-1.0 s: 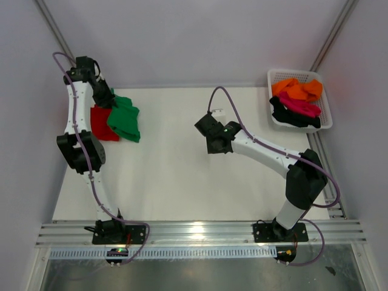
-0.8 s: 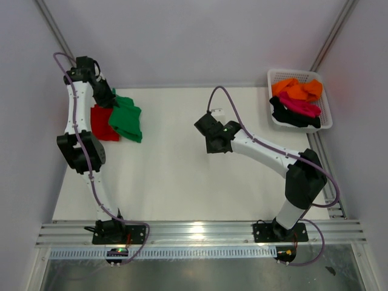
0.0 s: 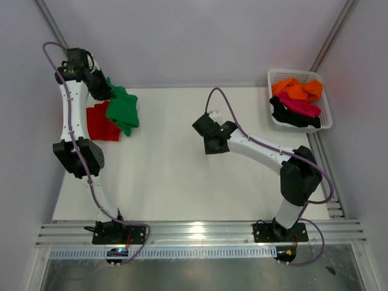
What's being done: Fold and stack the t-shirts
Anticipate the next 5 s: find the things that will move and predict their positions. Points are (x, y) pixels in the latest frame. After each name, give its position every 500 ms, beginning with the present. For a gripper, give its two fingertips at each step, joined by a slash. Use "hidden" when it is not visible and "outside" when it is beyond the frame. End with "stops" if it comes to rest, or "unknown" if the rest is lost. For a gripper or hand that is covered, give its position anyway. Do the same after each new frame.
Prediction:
green t-shirt: (122, 109) (113, 115) (104, 121) (102, 119) (99, 121) (97, 122) stops
robot's left gripper: (115, 98)/(116, 97) (101, 100)/(102, 100) (85, 121)/(86, 120) (85, 115)/(86, 114) (78, 120)/(85, 114) (73, 116)/(83, 107) (79, 121)/(90, 114) (87, 130)/(97, 124) (106, 115)/(117, 111) (109, 123)/(120, 120) (95, 106)/(107, 101)
robot's right gripper: (212, 151)/(219, 150) (212, 150)/(219, 150) (215, 153)/(221, 152) (216, 156)/(223, 154) (215, 158)/(222, 157) (212, 163)/(218, 162) (213, 168)/(219, 166) (214, 171)/(221, 169) (212, 173)/(218, 172) (206, 173)/(213, 173) (169, 142)/(175, 140)

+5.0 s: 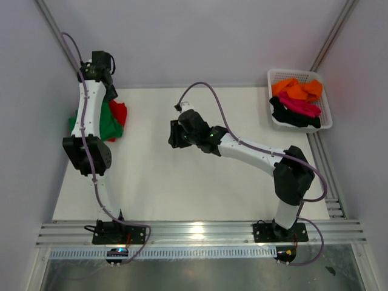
green t-shirt: (97, 123) (97, 123) (97, 123) (97, 123) (98, 123) (98, 125) (99, 127) (100, 132) stops
red t-shirt: (105, 121) (105, 121) (105, 121) (105, 121) (105, 121) (106, 122) (106, 124) (108, 128) stops
robot's left gripper: (96, 106)/(109, 101) (105, 135)/(116, 132) (98, 115)/(109, 110) (81, 118)/(91, 111) (96, 135)/(104, 130) (97, 136)/(105, 130) (98, 143)/(105, 137) (97, 147)/(105, 141) (93, 120)/(101, 113) (107, 100)/(118, 91) (104, 99)/(116, 90)
robot's right gripper: (169, 142)/(176, 140) (176, 152)/(182, 150) (180, 152)/(187, 150) (188, 160)/(194, 158) (193, 161)/(200, 158) (195, 161)/(202, 159) (196, 162)/(203, 160) (197, 164)/(204, 162) (196, 165)/(203, 163) (193, 153)/(200, 151) (193, 154)/(200, 152)

